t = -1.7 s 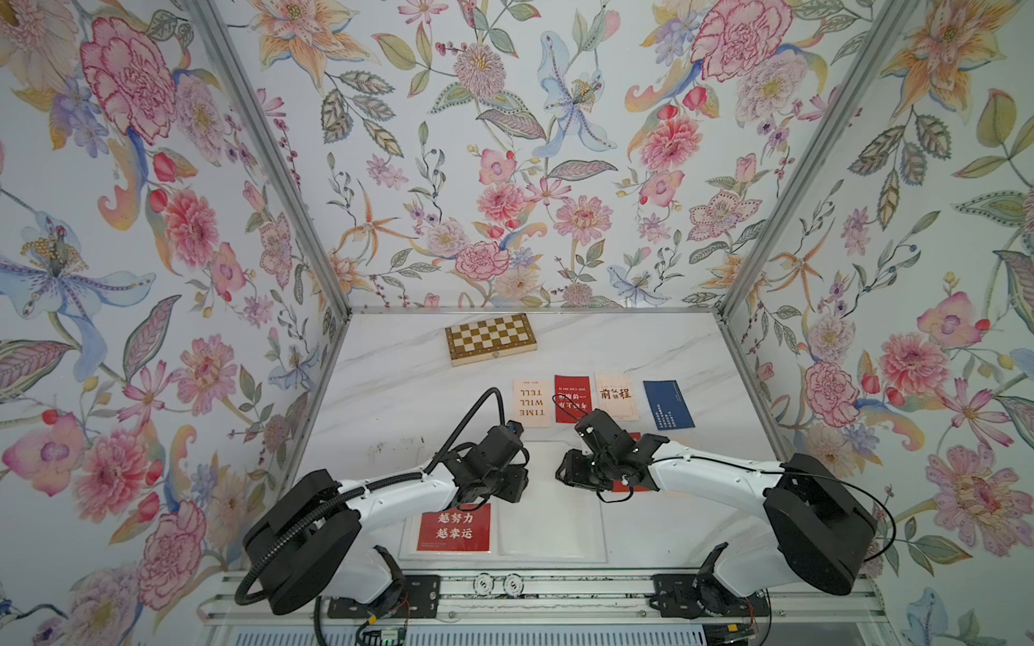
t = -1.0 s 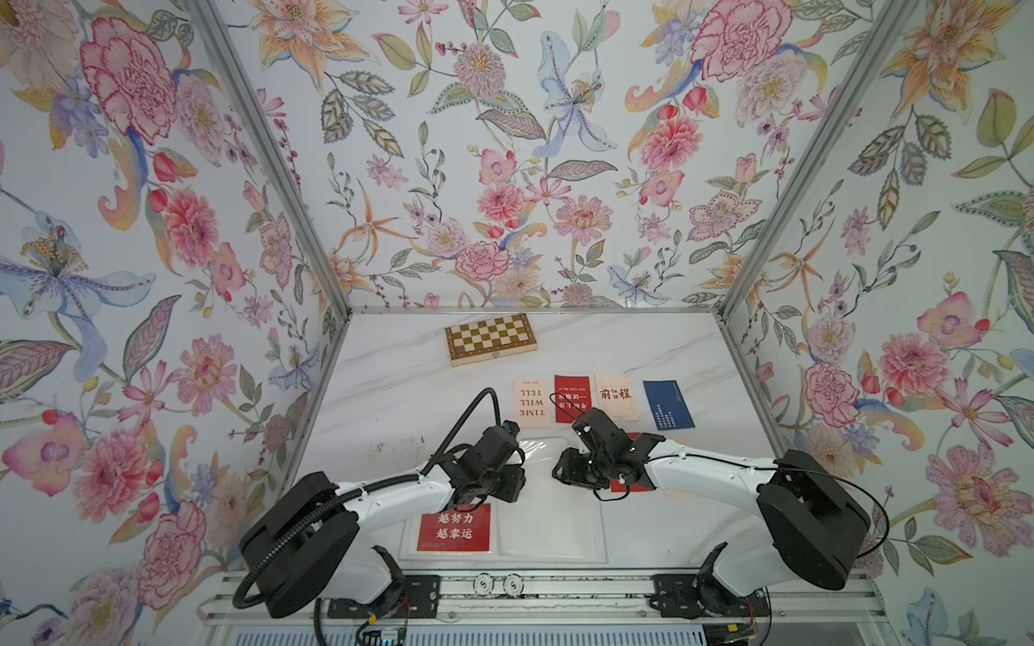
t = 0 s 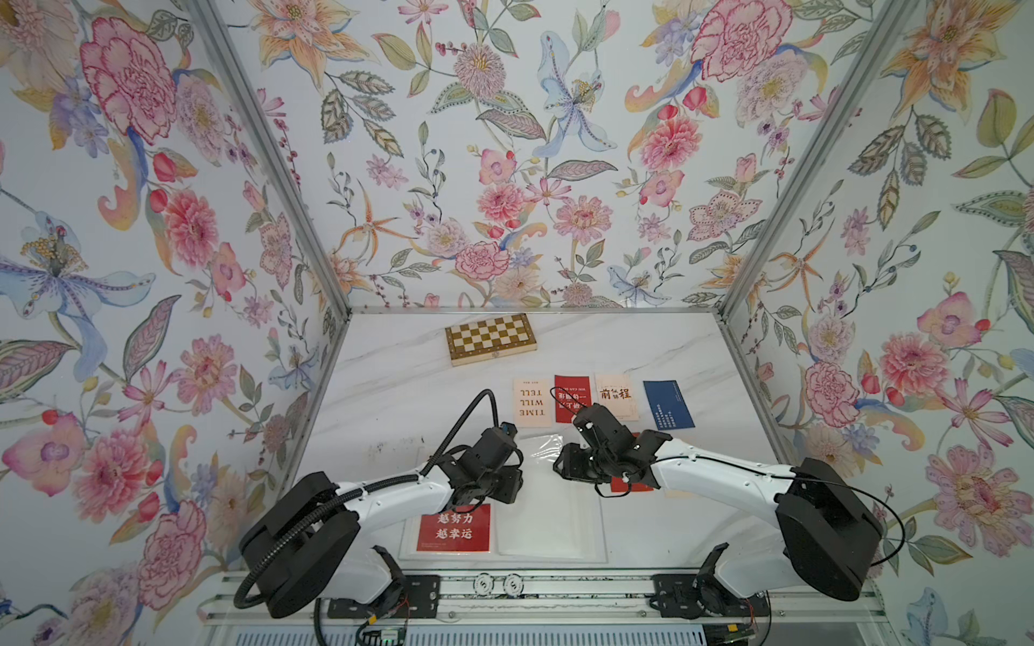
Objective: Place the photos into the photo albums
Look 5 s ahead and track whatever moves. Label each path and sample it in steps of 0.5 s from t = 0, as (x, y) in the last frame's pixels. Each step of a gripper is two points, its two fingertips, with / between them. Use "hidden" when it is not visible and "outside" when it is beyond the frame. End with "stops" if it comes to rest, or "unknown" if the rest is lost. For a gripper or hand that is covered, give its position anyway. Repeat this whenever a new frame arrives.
robot's left gripper: (503, 477)/(521, 484) (502, 478)/(520, 484) (502, 478)/(520, 484) (502, 478)/(520, 485) (492, 471)/(511, 476) (465, 444)/(485, 447) (439, 428)/(461, 428) (418, 412)/(442, 410) (422, 408)/(449, 407) (464, 406)/(488, 407) (492, 394)/(509, 394)
robot's right gripper: (554, 468)/(570, 470) (550, 472)/(566, 474) (548, 474)/(564, 476) (538, 476)/(551, 478) (536, 479)/(543, 479) (521, 482)/(525, 482) (479, 464)/(488, 464) (431, 452)/(442, 452) (473, 437)/(486, 439) (530, 411)/(545, 414) (541, 407)/(556, 410)

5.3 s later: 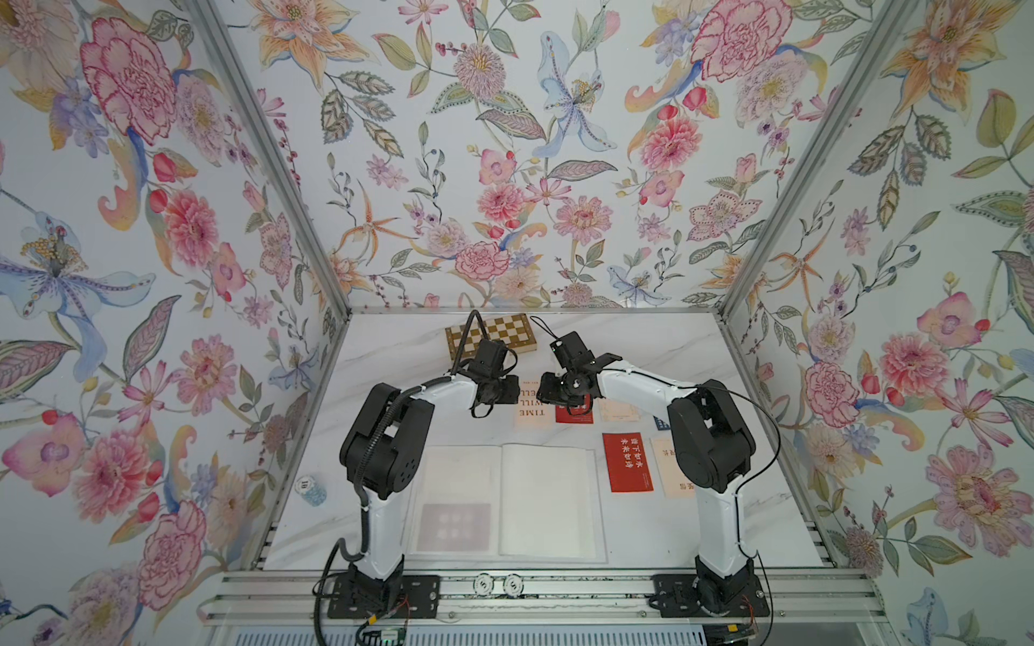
robot's left gripper: (504, 390)/(520, 390) (512, 383)/(523, 383) (513, 388)/(525, 388) (513, 392)/(524, 392) (515, 398)/(526, 398) (514, 403)/(526, 403) (513, 407)/(525, 406) stops
robot's right gripper: (537, 396)/(552, 398) (538, 399)/(552, 402) (538, 410)/(552, 411) (537, 411)/(552, 413) (533, 408)/(547, 411) (535, 409)/(548, 414) (537, 415)/(552, 419) (536, 415)/(550, 420) (537, 410)/(549, 417) (537, 413)/(548, 420) (531, 397)/(540, 403)

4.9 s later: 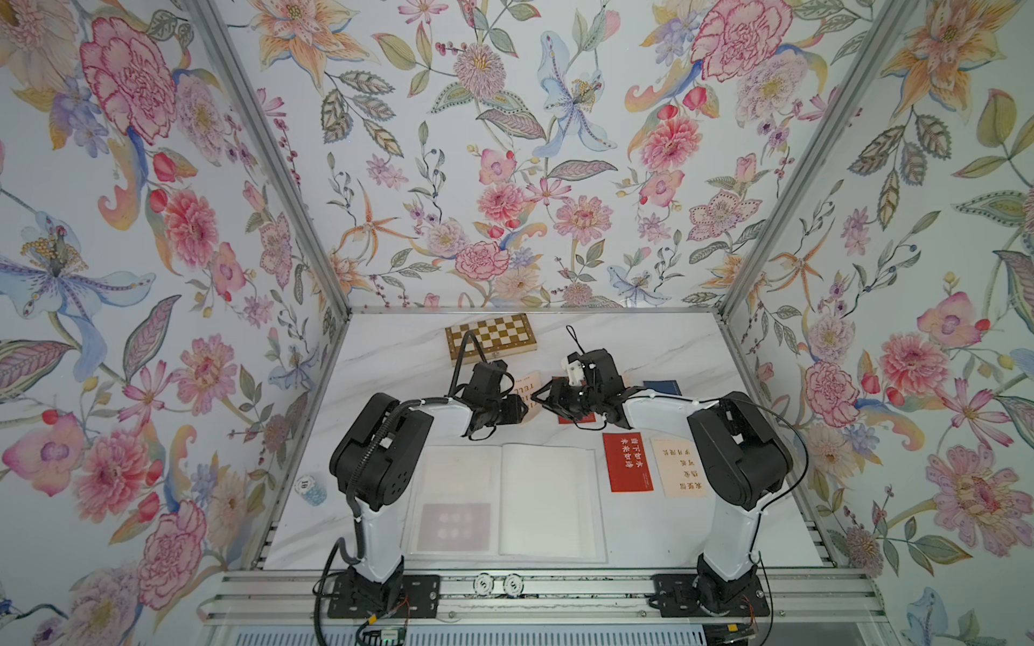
peach TIME WILL TELL card: (530, 397) (527, 397) (525, 397) (524, 397) (519, 399) (515, 401) (507, 406) (503, 419) (503, 422) (503, 414) (501, 404)
robot's left gripper: (517, 411)/(528, 410) (516, 412)/(527, 410) (516, 412)/(526, 410) (516, 412)/(526, 410) (509, 415)/(524, 413) (489, 397)/(513, 396) (476, 412)/(493, 406) (486, 403)/(494, 399) (489, 407)/(491, 406) (490, 407)/(490, 407) (488, 395)/(488, 394)
robot's right gripper: (532, 397)/(541, 404) (530, 398)/(539, 404) (534, 399)/(541, 405) (532, 407)/(537, 411) (536, 409)/(536, 409) (540, 399)/(541, 399) (523, 418)/(523, 418) (521, 432)/(521, 432) (523, 431)/(523, 431) (524, 426)/(524, 426) (530, 424)/(537, 428)

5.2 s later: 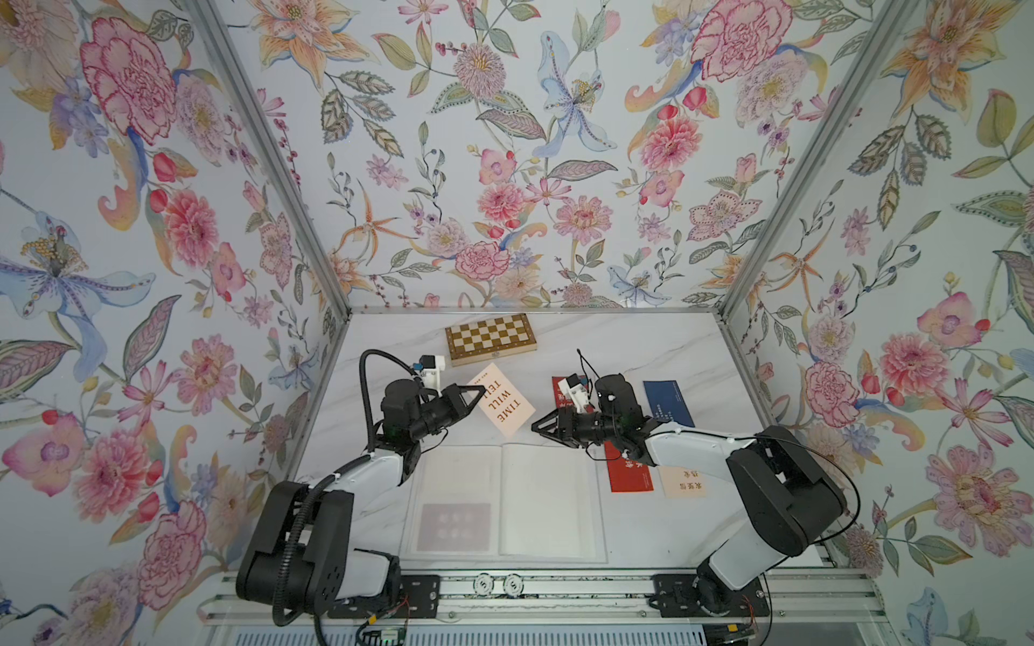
peach TIME WILL TELL card: (501, 401) (499, 396) (494, 392) (492, 394) (507, 408) (525, 438) (533, 453) (535, 458) (532, 465) (528, 474) (519, 474)
robot's left gripper: (484, 389)/(484, 389) (482, 385)/(482, 385) (480, 385)/(480, 385) (477, 391)/(477, 391) (449, 418)/(467, 410) (447, 442)/(467, 436) (441, 459)/(462, 453) (433, 464)/(454, 458) stops
robot's right gripper: (532, 427)/(539, 432) (517, 416)/(524, 423) (510, 407)/(513, 410) (506, 398)/(507, 398) (522, 403)/(522, 404) (534, 442)/(534, 442) (535, 457)/(535, 457) (535, 456)/(535, 456) (535, 461)/(535, 461) (544, 473)/(544, 473) (536, 475)/(536, 475)

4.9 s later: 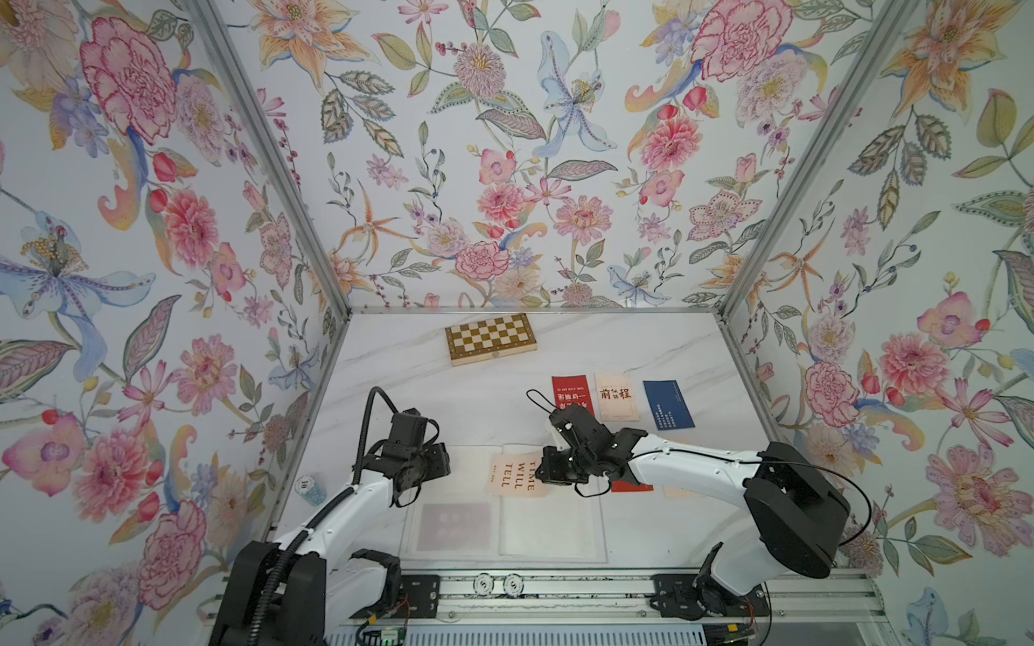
peach TIME WILL TELL card: (522, 475) (498, 468) (489, 468) (478, 468) (466, 468) (462, 469) stops
robot's left gripper: (425, 465)/(447, 458) (418, 464)/(441, 458) (412, 465)/(435, 458) (415, 465)/(438, 458) (418, 464)/(441, 457) (419, 463)/(441, 456) (417, 450)/(440, 444) (463, 417)/(482, 417) (533, 392)/(546, 393) (548, 399)/(560, 399) (550, 399)/(562, 399)
robot's right gripper: (537, 475)/(537, 475) (515, 467)/(516, 467) (502, 465)/(513, 466) (505, 466)/(517, 465) (486, 465)/(498, 464) (477, 466)/(489, 466) (488, 462)/(501, 462) (536, 422)/(549, 425) (578, 395)/(590, 399) (579, 391)/(591, 394) (569, 393)/(582, 395)

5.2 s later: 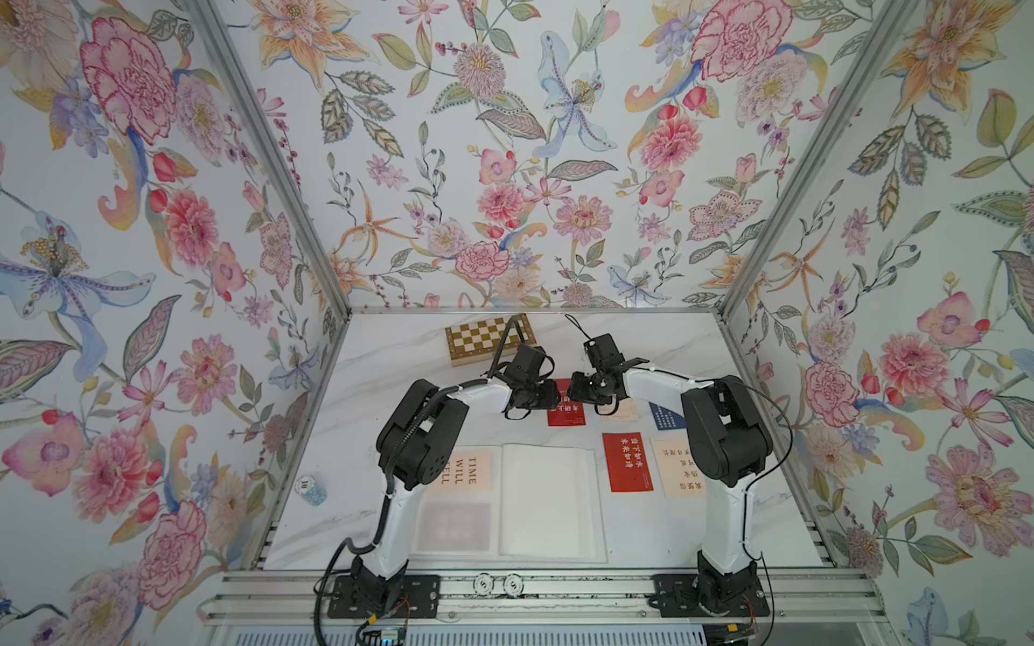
dark red card with white characters: (565, 402) (564, 404) (564, 404) (564, 407) (560, 400) (558, 396) (562, 397) (560, 402) (548, 413) (537, 423) (535, 426)
robot's left gripper: (549, 399)/(561, 398) (548, 399)/(560, 398) (548, 399)/(560, 398) (549, 399)/(560, 398) (548, 399)/(558, 398) (547, 401)/(557, 400) (545, 403)/(556, 401) (523, 395)/(547, 393) (508, 405)/(530, 404) (517, 407)/(529, 406) (522, 404)/(524, 404)
robot's right gripper: (567, 394)/(580, 396) (571, 397)/(583, 400) (568, 397)/(581, 400) (571, 399)/(581, 405) (567, 382)/(576, 389) (559, 386)/(565, 391) (564, 396)/(564, 396) (570, 387)/(570, 388) (558, 399)/(559, 399) (539, 418)/(539, 418) (537, 424)/(537, 424)

